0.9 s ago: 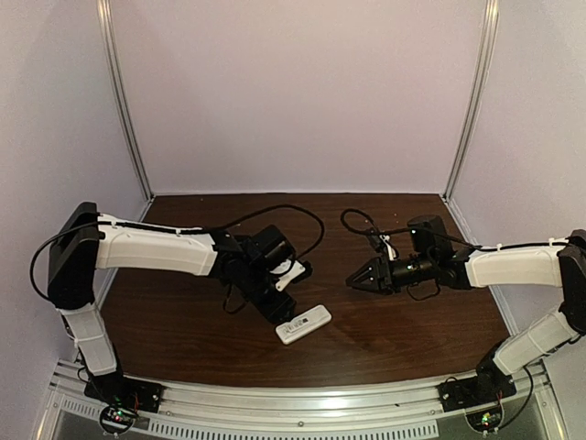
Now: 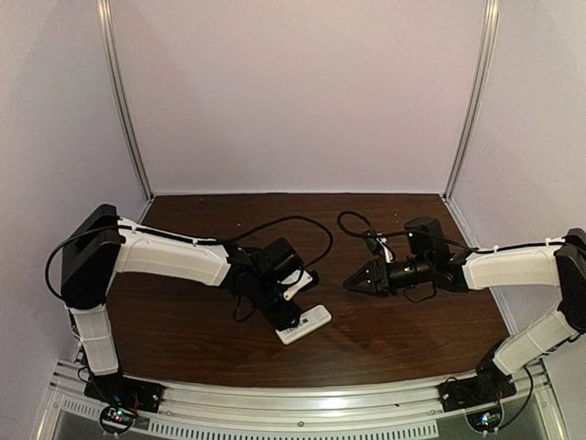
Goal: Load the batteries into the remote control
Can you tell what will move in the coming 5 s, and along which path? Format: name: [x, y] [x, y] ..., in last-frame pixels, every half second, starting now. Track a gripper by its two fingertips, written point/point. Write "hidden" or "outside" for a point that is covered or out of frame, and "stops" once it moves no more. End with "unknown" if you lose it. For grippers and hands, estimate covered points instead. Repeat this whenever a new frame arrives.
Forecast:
white remote control: [303, 324] [304, 324] [304, 324] [304, 324] [305, 324] [326, 287] [338, 262] [341, 253] [341, 251] [344, 275] [344, 312]
robot's left gripper: [284, 313]/[296, 326] [276, 319]/[287, 333] [274, 315]/[289, 335] [283, 320]/[299, 341] [289, 323]/[301, 337] [309, 305]/[319, 317] [331, 262]/[334, 276] [335, 259]/[335, 274] [332, 258]/[334, 275] [267, 240]/[285, 250] [236, 254]/[263, 262]
robot's right gripper: [344, 285]/[348, 288] [340, 292]/[344, 294] [344, 284]/[351, 287] [370, 243]/[383, 246] [396, 232]/[413, 234] [385, 244]/[395, 242] [376, 243]/[366, 227] [347, 247]/[341, 235] [344, 246]/[341, 237] [337, 267]/[346, 261] [332, 309]/[346, 298]

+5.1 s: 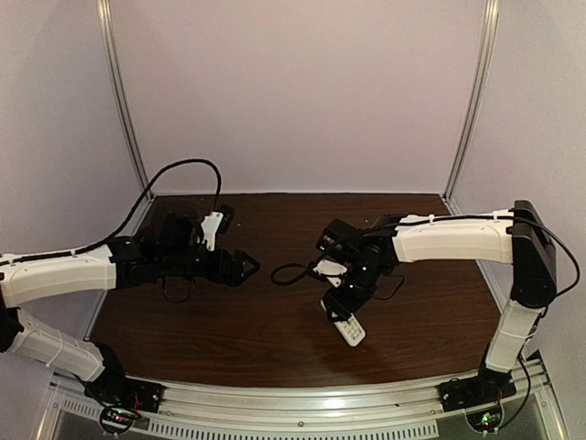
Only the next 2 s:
robot's left gripper: [231, 258]/[259, 266] [226, 274]/[255, 281] [226, 278]/[255, 285] [221, 228]/[250, 234] [191, 228]/[220, 229]
robot's right gripper: [332, 318]/[345, 307] [331, 328]/[344, 316] [326, 334]/[343, 317] [313, 274]/[340, 260] [388, 230]/[413, 232]

